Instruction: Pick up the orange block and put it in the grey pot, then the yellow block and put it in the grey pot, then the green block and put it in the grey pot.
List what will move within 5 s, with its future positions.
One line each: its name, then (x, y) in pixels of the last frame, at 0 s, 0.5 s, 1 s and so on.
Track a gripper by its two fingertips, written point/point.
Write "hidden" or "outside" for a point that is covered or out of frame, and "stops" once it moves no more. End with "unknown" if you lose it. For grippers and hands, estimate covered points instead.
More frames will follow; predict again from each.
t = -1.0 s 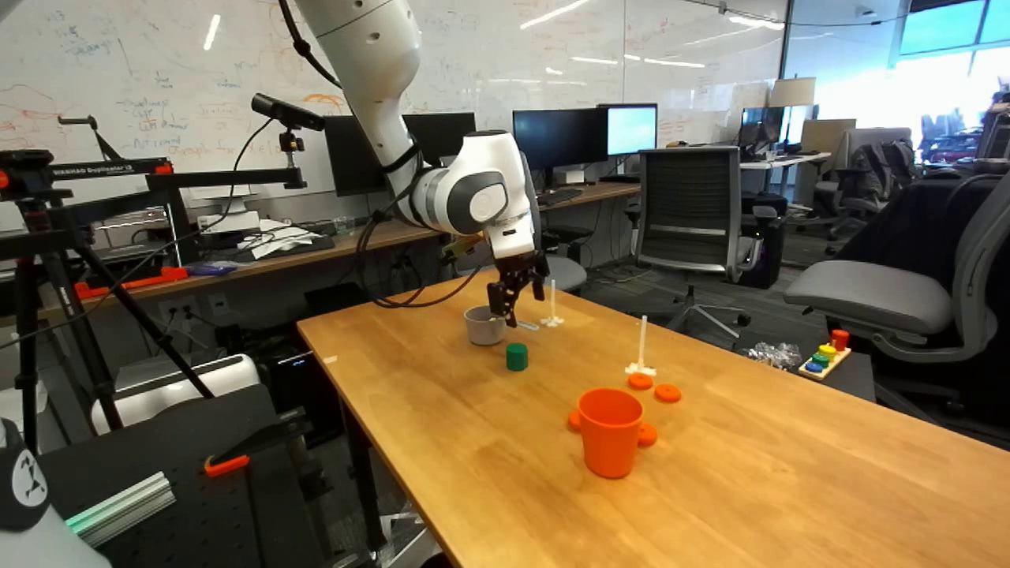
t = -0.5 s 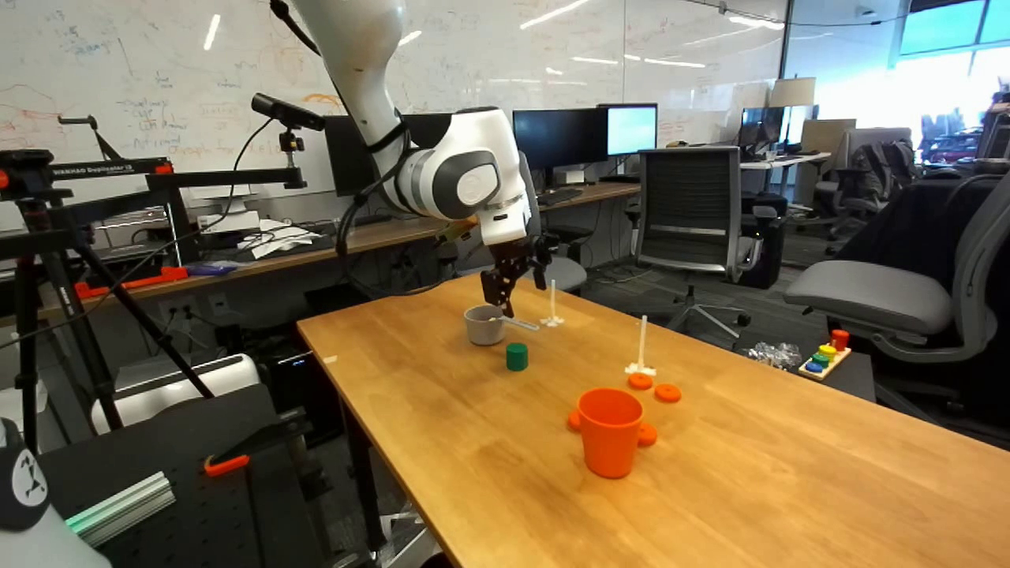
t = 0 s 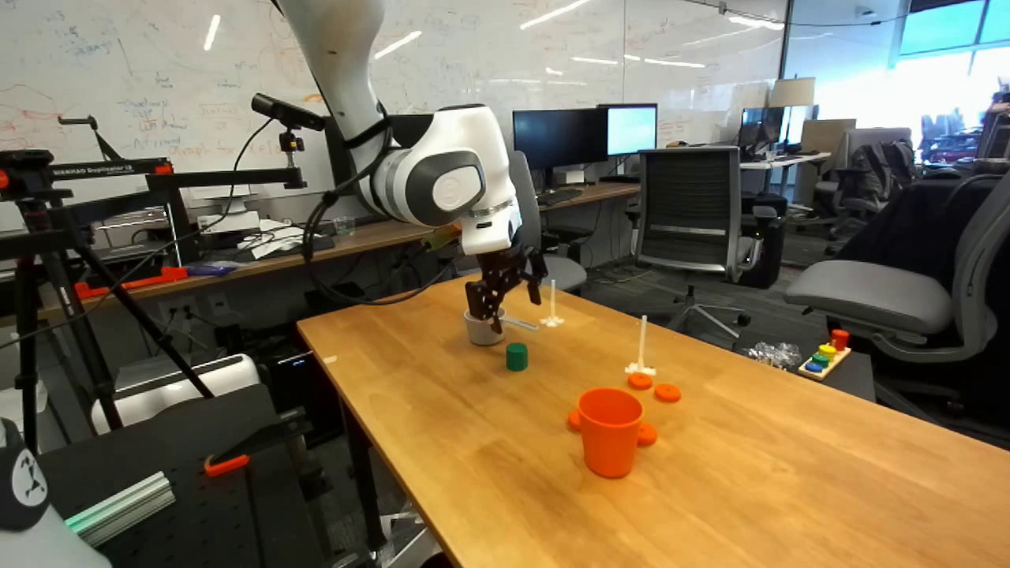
green cylindrical block: (516, 357) (516, 357) (516, 357) (516, 357) (516, 357) (516, 357) (514, 356) (512, 354) (507, 344) (500, 320) (495, 304)
gripper: (498, 331)/(533, 304) (485, 346)/(527, 322) (483, 349)/(527, 328) (491, 358)/(534, 339) (491, 358)/(532, 341) (492, 357)/(530, 341) (500, 365)/(520, 356) (500, 364)/(519, 356) (498, 348)/(516, 339) (489, 314)/(505, 305) (484, 309)/(499, 299)

